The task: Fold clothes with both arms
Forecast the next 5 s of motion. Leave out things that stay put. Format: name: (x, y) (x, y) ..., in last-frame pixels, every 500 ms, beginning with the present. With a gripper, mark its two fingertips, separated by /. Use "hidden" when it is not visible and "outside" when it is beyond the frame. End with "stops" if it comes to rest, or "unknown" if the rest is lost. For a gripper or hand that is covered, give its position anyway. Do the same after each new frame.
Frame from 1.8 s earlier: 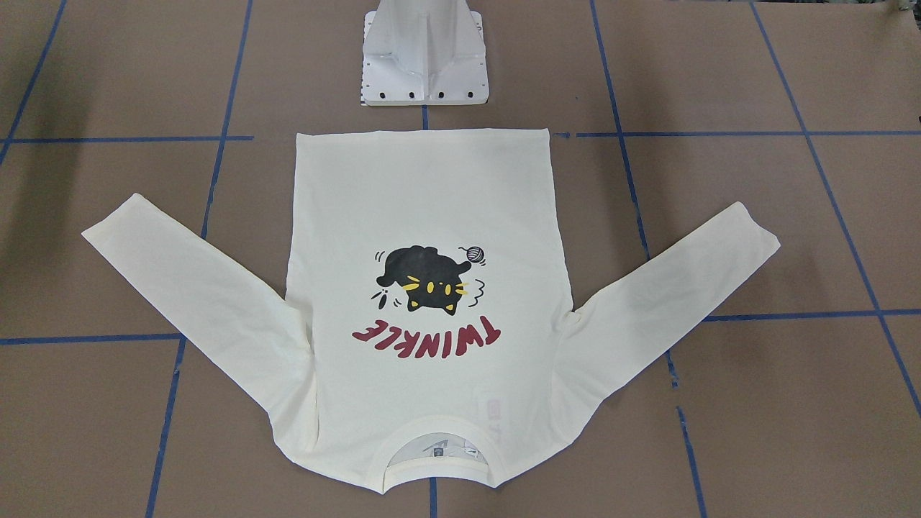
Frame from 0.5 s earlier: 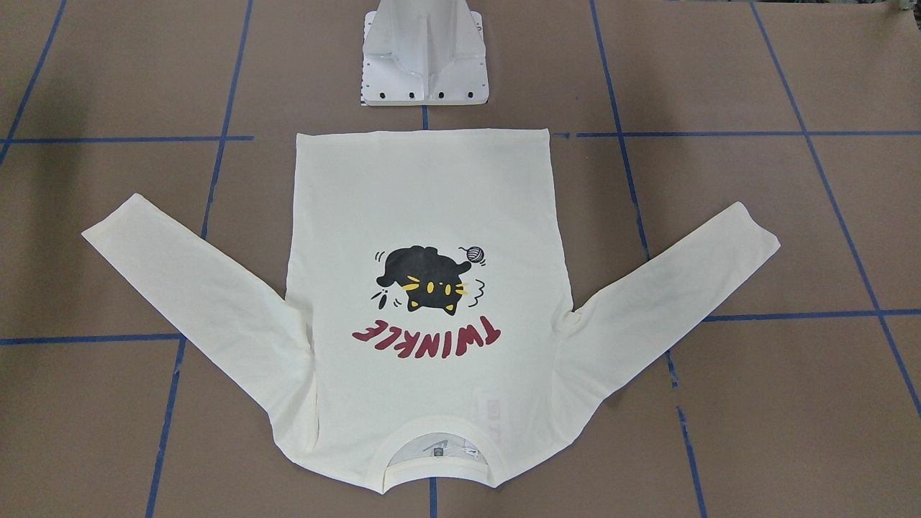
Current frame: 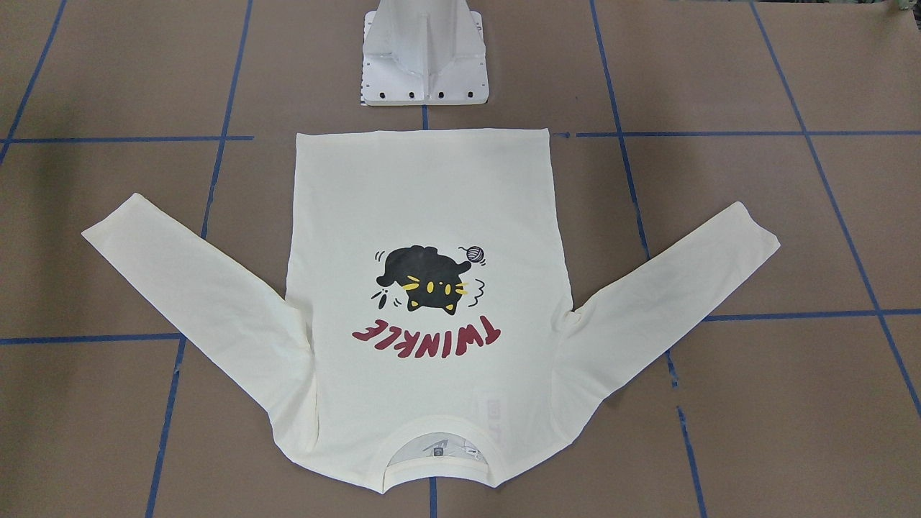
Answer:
cream long-sleeve shirt with black cat print: (429, 312) (429, 312) (429, 312) (429, 312) (429, 312) (429, 312) (429, 312) (430, 312) (430, 312) (438, 313) (448, 313)
robot's right gripper: outside outside (77, 228)/(33, 235) (91, 237)/(59, 243) (92, 232)/(66, 236) (98, 231)/(73, 235) (99, 233)/(77, 237) (92, 235)/(90, 235) (103, 231)/(103, 232) (159, 244)/(158, 244) (260, 268)/(259, 269)

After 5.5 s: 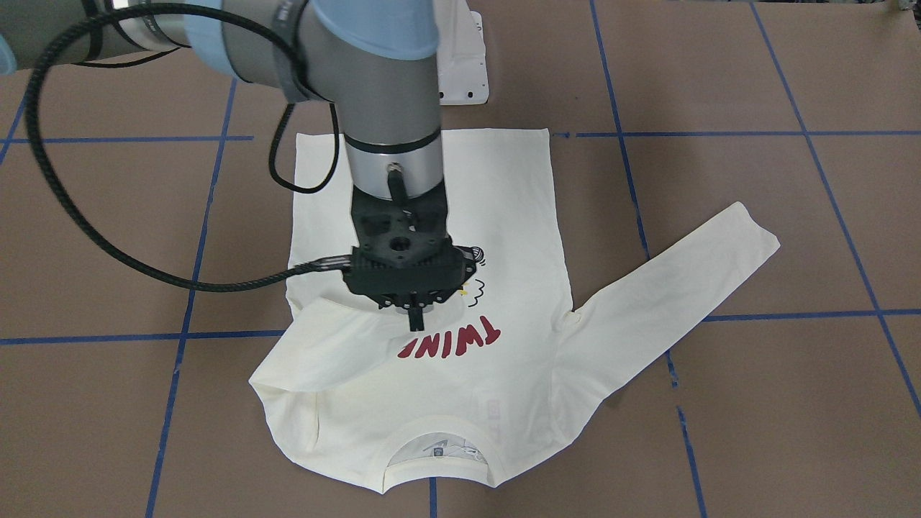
robot's left gripper: outside outside outside outside outside outside (908, 183)/(849, 159) (832, 190)/(782, 170) (787, 199)/(743, 182) (767, 213)/(728, 199) (758, 221)/(725, 209)
robot's right gripper: (412, 324)/(411, 324) (536, 320)/(535, 320) (586, 298)/(585, 298) (594, 306)/(574, 306) (612, 318)/(544, 319) (471, 328)/(388, 339) (235, 350)/(146, 380) (52, 296)/outside (24, 256)/outside (21, 253)/outside (16, 249)/outside

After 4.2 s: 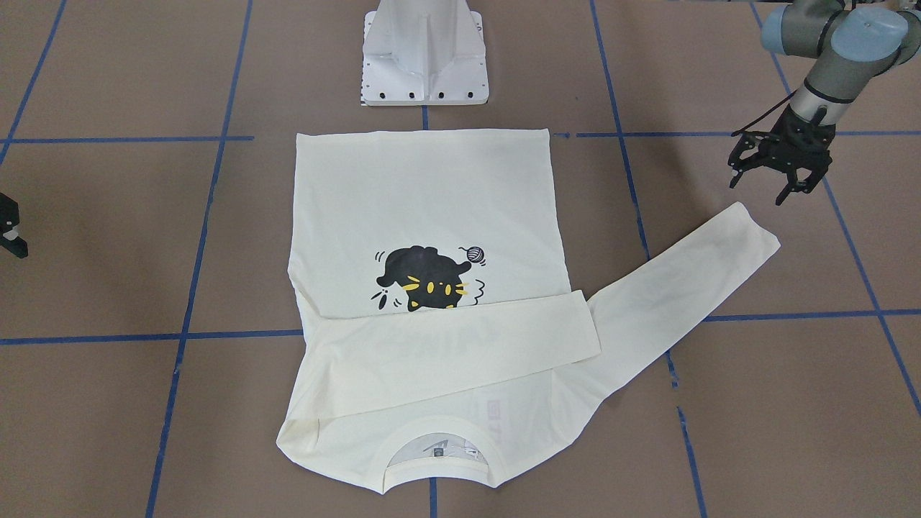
cream long-sleeve shirt with black cat print: (462, 309) (461, 309) (461, 309) (459, 310) (452, 311) (446, 309) (439, 308) stops
robot's left gripper: (775, 203)/(733, 187) (763, 220)/(725, 205) (747, 219)/(732, 213) (736, 220)/(735, 219) (707, 274)/(706, 274) (607, 303)/(606, 303) (422, 329)/(420, 329) (377, 323)/(376, 323) (348, 322)/(346, 322) (326, 319)/(302, 316) (425, 301)/(363, 284)
robot's right gripper: (22, 254)/outside (18, 253)/outside (16, 245)/outside (13, 242)/outside (7, 242)/outside outside outside outside outside outside (65, 241)/outside

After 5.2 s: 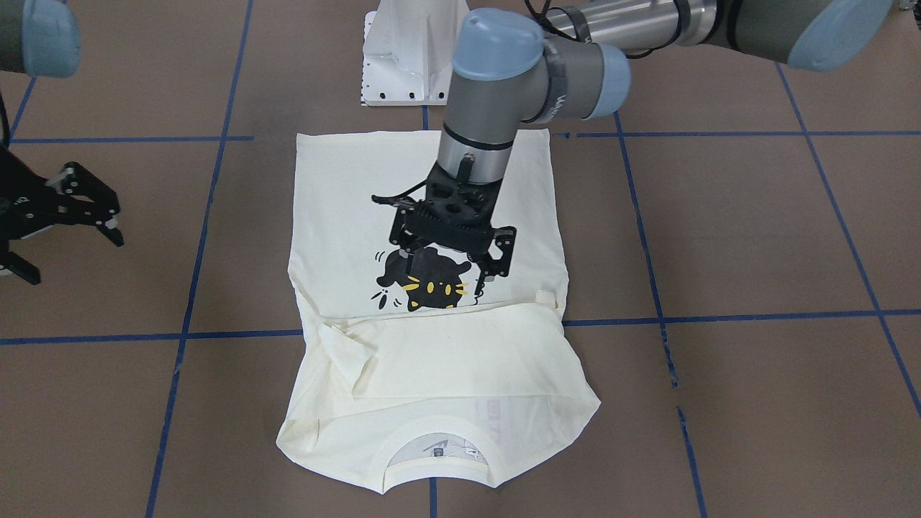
robot's left gripper: (473, 291)/(411, 272) (587, 259)/(526, 232) (642, 227)/(582, 202) (631, 197)/(578, 180) (579, 166)/(545, 162) (559, 146)/(535, 146) (550, 131)/(530, 131) (550, 129)/(531, 130) (547, 130)/(533, 130) stops
robot's right gripper: (120, 243)/(42, 278) (282, 273)/(213, 299) (360, 229)/(298, 243) (367, 142)/(314, 149) (356, 126)/(313, 133) stops

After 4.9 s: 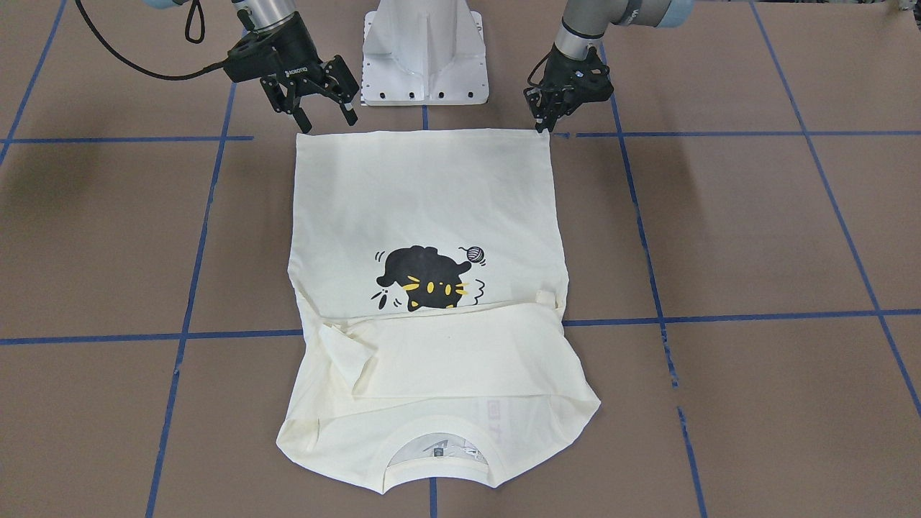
cream long-sleeve shirt with black cat print: (433, 307) (433, 307) (433, 307) (433, 307) (433, 307) (433, 307) (433, 307) (432, 307) (432, 307) (434, 259) (436, 201)
robot's left gripper: (549, 131)/(537, 132) (545, 131)/(540, 132) (538, 130)/(537, 130) (520, 125)/(520, 125) (519, 124)/(518, 124) (518, 123)/(518, 123) (518, 122)/(518, 122) (518, 122)/(517, 122) (516, 115)/(516, 115) (534, 28)/(533, 28) (558, 2)/(557, 2)
robot's right gripper: (353, 126)/(311, 133) (353, 126)/(310, 134) (348, 132)/(309, 134) (321, 137)/(291, 132) (317, 133)/(288, 129) (314, 140)/(288, 135) (310, 143)/(290, 140) (300, 145)/(298, 144) (301, 140)/(300, 139) (290, 66)/(289, 66) (282, 42)/(281, 42)

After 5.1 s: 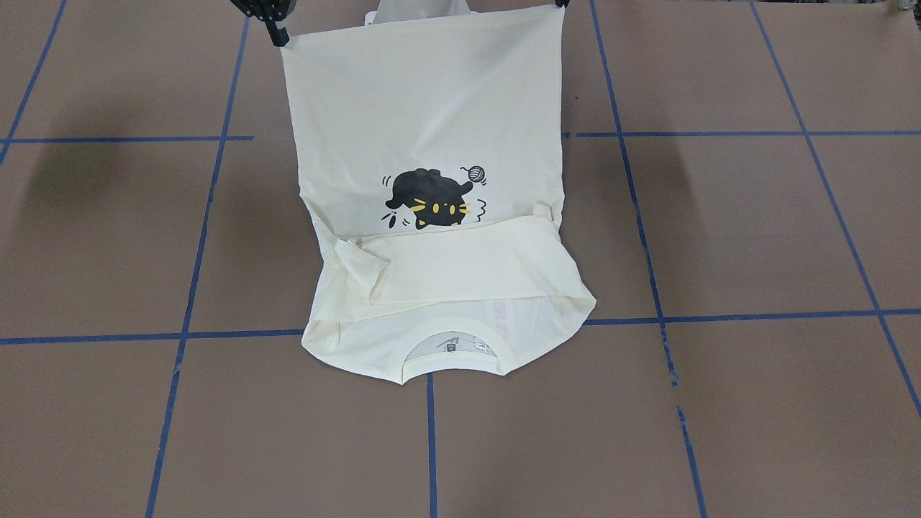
cream long-sleeve shirt with black cat print: (436, 194) (439, 223) (443, 253) (446, 282) stops
robot's left gripper: (559, 7)/(558, 7) (567, 92)/(566, 92) (606, 167)/(606, 167) (601, 260)/(600, 260) (605, 315)/(604, 315) (604, 321)/(602, 321) (615, 297)/(568, 293) (606, 218)/(557, 211) (584, 199)/(547, 199) (577, 200)/(543, 201) (566, 197)/(541, 197)
robot's right gripper: (284, 47)/(283, 47) (295, 133)/(294, 133) (284, 214)/(282, 214) (294, 289)/(293, 288) (309, 334)/(308, 334) (306, 338)/(303, 337) (321, 334)/(276, 325) (320, 318)/(262, 313) stops

